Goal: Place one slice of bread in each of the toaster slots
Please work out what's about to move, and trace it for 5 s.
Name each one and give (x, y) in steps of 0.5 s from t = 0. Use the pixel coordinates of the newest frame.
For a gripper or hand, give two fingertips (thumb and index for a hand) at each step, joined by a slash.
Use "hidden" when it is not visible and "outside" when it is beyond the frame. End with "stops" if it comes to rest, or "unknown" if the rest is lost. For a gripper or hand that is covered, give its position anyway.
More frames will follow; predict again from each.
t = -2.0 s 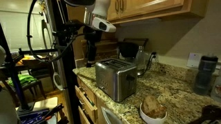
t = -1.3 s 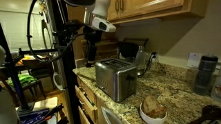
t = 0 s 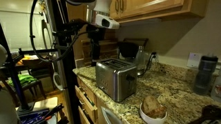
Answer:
green plastic bag: (21, 80) (21, 80) (21, 80) (21, 80) (21, 80) (21, 80) (21, 80) (21, 80) (21, 80) (21, 77) (20, 75)
gripper: (94, 65)/(92, 57) (101, 66)/(100, 58) (111, 68)/(110, 61) (121, 78)/(119, 69) (130, 90)/(127, 78) (141, 96)/(137, 83) (151, 96)/(144, 84) (146, 97)/(139, 86) (146, 100)/(139, 89) (151, 103)/(143, 92) (155, 107)/(145, 95)

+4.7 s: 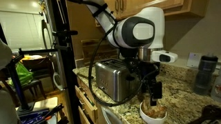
large bread slice: (151, 106) (151, 106) (151, 106) (151, 106) (151, 106) (152, 107) (152, 105) (155, 99) (157, 89) (157, 77) (152, 65)
steel refrigerator door: (52, 40) (52, 40) (52, 40) (52, 40) (52, 40) (52, 40) (52, 40) (52, 40) (51, 40) (44, 41) (32, 43)
hand on the left: outside outside outside outside outside outside outside outside (41, 31)/(42, 32) (36, 31)/(38, 33) outside
gripper: (153, 105)/(144, 93) (156, 106)/(146, 95) (157, 102)/(148, 92) (155, 103)/(147, 93) (153, 103)/(148, 96) (151, 101)/(149, 98) (153, 96)/(152, 95) (157, 91)/(156, 89) (160, 80)/(159, 79) (159, 69)/(158, 68) (155, 55)/(154, 54)

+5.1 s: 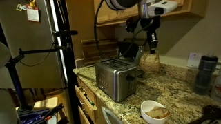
large bread slice: (150, 62) (142, 57) (133, 51) (125, 50) (121, 51) (121, 54) (120, 57) (119, 59) (119, 66) (118, 70) (118, 70)
gripper: (153, 53)/(153, 52) (144, 45)/(144, 44) (137, 42)/(137, 42) (130, 43)/(130, 43) (126, 44)/(126, 43) (126, 49)/(127, 48) (126, 52)/(126, 52) (125, 54)/(125, 53) (124, 55)/(126, 53) (124, 55)/(129, 50) (130, 55)/(135, 49)

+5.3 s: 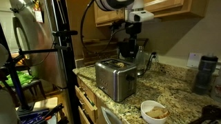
steel refrigerator door: (41, 41) (48, 40) (52, 40) stops
gripper: (133, 57)/(134, 50) (132, 59)/(129, 52) (141, 65)/(133, 58) (146, 79)/(135, 69) (160, 92)/(144, 78) (181, 98)/(159, 84) (185, 112)/(162, 96) outside/(165, 106) outside/(165, 109) outside/(163, 107) (188, 122)/(161, 105)

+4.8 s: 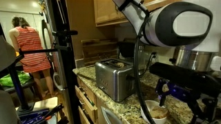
green plastic bag: (14, 80) (14, 80) (14, 80) (14, 80) (14, 80) (14, 80) (15, 80) (15, 79) (17, 71) (20, 57) hidden
gripper: outside/(163, 107) (179, 116)/(156, 101) (177, 119)/(156, 103) (184, 120)/(161, 104) (185, 123)/(163, 107) (181, 121)/(166, 111) (183, 122)/(164, 109) (180, 116)/(160, 102) (176, 108)/(159, 95) (182, 110)/(164, 97) (176, 113)/(160, 99)

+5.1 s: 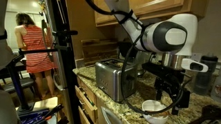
small bread slice: (157, 114) (157, 114) (157, 114) (158, 113) (158, 113) (159, 111) (162, 102) (165, 94) (167, 88) (166, 76) (164, 71)
white bowl: (155, 112) (155, 112) (155, 112) (156, 113) (156, 113) (157, 114) (160, 113) stops
gripper: (174, 114)/(159, 100) (169, 118)/(156, 104) (168, 119)/(155, 104) (164, 117)/(157, 109) (162, 111)/(159, 109) (162, 109)/(160, 107) (165, 99)/(163, 97) (169, 91)/(167, 89) (171, 84)/(168, 83) (170, 72)/(168, 71) (165, 64)/(163, 64)

